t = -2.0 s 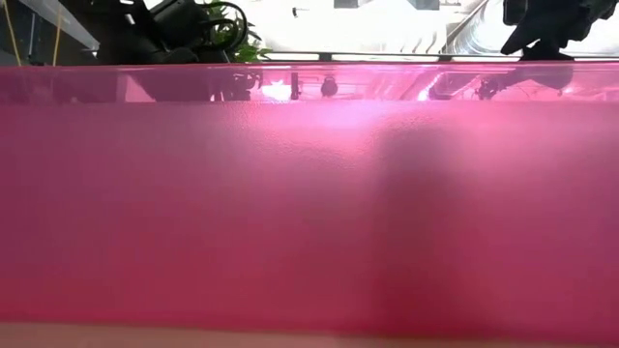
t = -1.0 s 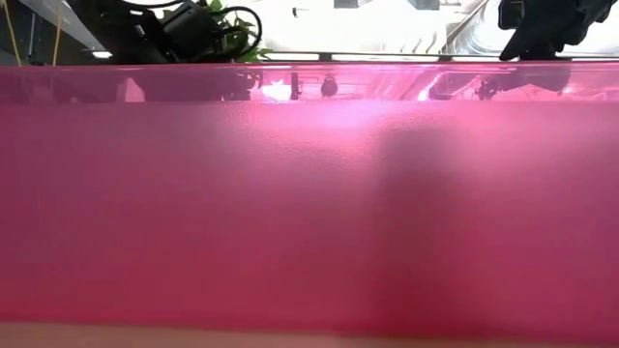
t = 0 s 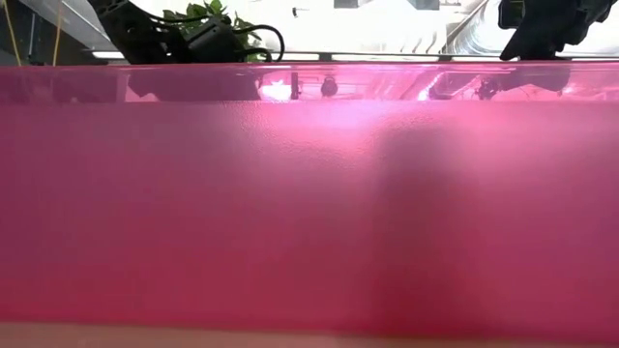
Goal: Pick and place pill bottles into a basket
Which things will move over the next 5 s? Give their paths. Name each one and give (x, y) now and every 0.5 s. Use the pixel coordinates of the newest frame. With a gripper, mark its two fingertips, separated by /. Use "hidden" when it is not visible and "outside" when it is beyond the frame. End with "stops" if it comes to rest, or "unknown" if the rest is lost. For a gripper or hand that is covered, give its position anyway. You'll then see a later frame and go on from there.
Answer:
round white pill bottle: hidden hidden hidden hidden hidden hidden (354, 10) (299, 6) (253, 12) (242, 50) (267, 129)
robot's left gripper: (264, 169)/(255, 162) (271, 163)/(263, 156) (273, 170)/(266, 162) (278, 172)/(272, 166) (299, 150)/(297, 143) (334, 88)/(333, 73) outside outside outside (280, 15)/outside (292, 87)/(280, 46)
robot's right gripper: (501, 61)/(500, 88) (501, 61)/(500, 88) (501, 61)/(500, 87) (501, 61)/(500, 87) (502, 62)/(500, 88) (504, 60)/(502, 87) (507, 58)/(502, 85) (516, 52)/(505, 81) (520, 51)/(506, 79) stops

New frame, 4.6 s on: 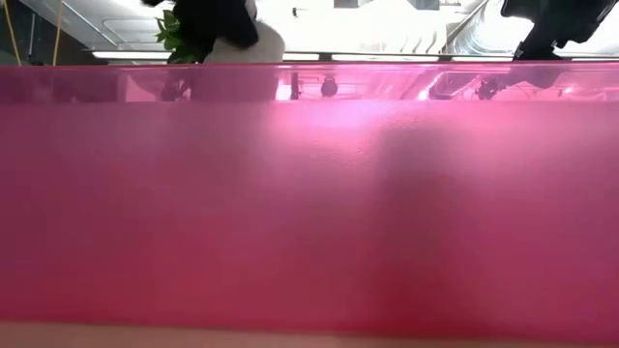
round white pill bottle: (240, 58) (274, 147) (326, 200) (360, 220) (377, 222) (435, 217) (463, 215) (473, 215) stops
robot's left gripper: (272, 38)/outside (300, 98)/(288, 59) (351, 109)/(352, 77) (390, 98)/(401, 67) (394, 113)/(401, 83) (405, 141)/(413, 113) (391, 135)/(401, 93) (379, 80)/(379, 60) (353, 113)/(355, 108) (347, 133)/(353, 126) (339, 141)/(346, 137)

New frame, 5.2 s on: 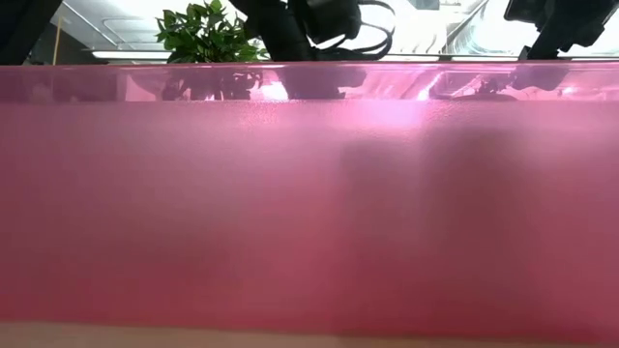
amber pill bottle: hidden hidden hidden hidden hidden hidden hidden hidden hidden (348, 108) (316, 56)
robot's left gripper: (338, 143)/(345, 137) (338, 144)/(343, 137) (340, 157)/(346, 154) (339, 173)/(344, 171) (337, 178)/(342, 176) (337, 185)/(342, 184) (337, 184)/(341, 183) (338, 183)/(343, 177) (353, 144)/(356, 127) (365, 90)/(362, 49) (333, 56)/outside

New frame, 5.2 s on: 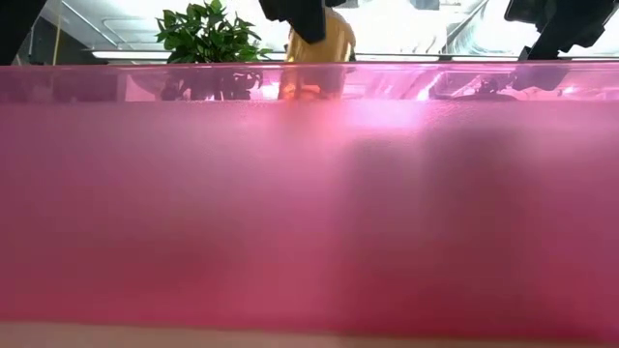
amber pill bottle: (317, 60) (323, 89) (315, 114) (319, 215) (318, 203) (319, 188) (323, 177) (325, 184) (321, 207) (319, 216) (319, 218)
robot's left gripper: (330, 58)/outside (335, 77)/(321, 38) (328, 90)/(317, 53) (328, 166)/(322, 148) (335, 168)/(331, 149) (324, 125)/(322, 100) (334, 121)/(333, 92) (331, 136)/(330, 114) (328, 152)/(327, 133) (336, 160)/(338, 144) (336, 159)/(337, 139)
robot's right gripper: (530, 61)/(514, 87) (531, 40)/(514, 74) (536, 23)/(514, 60) (545, 21)/(517, 58) (546, 21)/(518, 58) (546, 22)/(518, 59) (543, 25)/(516, 61) stops

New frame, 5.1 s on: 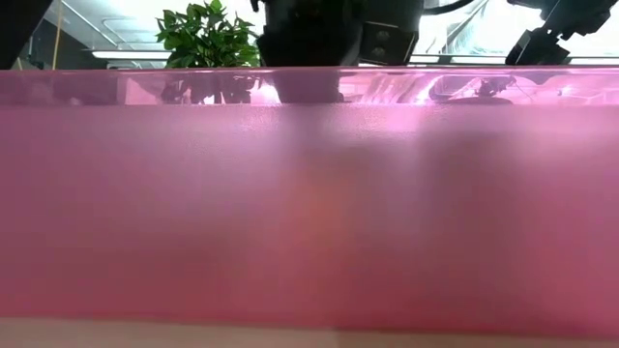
round white pill bottle: (474, 215) (474, 215) (474, 215) (474, 215) (474, 215) (474, 215) (474, 215) (446, 215) (420, 215) (408, 215) (401, 215)
amber pill bottle: (319, 218) (317, 220) (317, 220) (317, 220) (317, 220) (317, 220) (317, 220) (303, 220) (294, 220) stops
robot's left gripper: (325, 159)/(326, 130) (323, 158)/(319, 128) (317, 161)/(317, 123) (295, 167)/(292, 131) (238, 164)/(210, 109) (209, 161)/(156, 114) (202, 161)/(144, 122) (157, 210)/(79, 195) (149, 210)/(106, 199) (133, 167)/(89, 146) (293, 63)/(296, 39)

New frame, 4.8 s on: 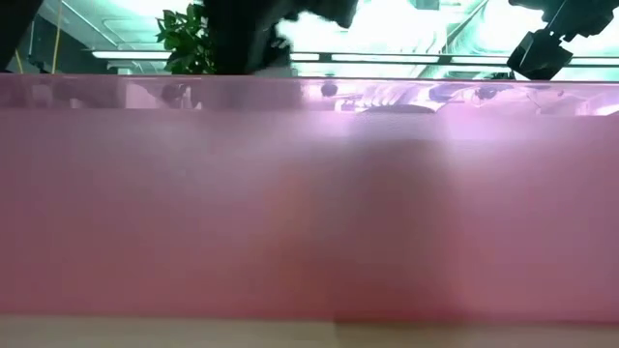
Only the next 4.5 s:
squarish white pill bottle: (247, 101) (348, 45) (271, 37) (128, 57) (65, 154) (74, 251) (87, 245) stops
robot's left gripper: (226, 105)/(212, 81) (350, 32)/(365, 10) (273, 31)/outside (88, 75)/(46, 14) (77, 84)/(21, 1) (159, 96)/(135, 19) (323, 99)/(341, 77) (330, 54)/(349, 43) (327, 48)/(347, 35) (311, 62)/(325, 40)
robot's right gripper: (552, 31)/(524, 67) (547, 29)/(518, 64) (544, 26)/(516, 61) (540, 23)/(512, 58) (539, 24)/(511, 58) (540, 23)/(511, 58) (529, 33)/(505, 64) (523, 46)/(502, 73) (531, 43)/(508, 72) (536, 45)/(513, 74)

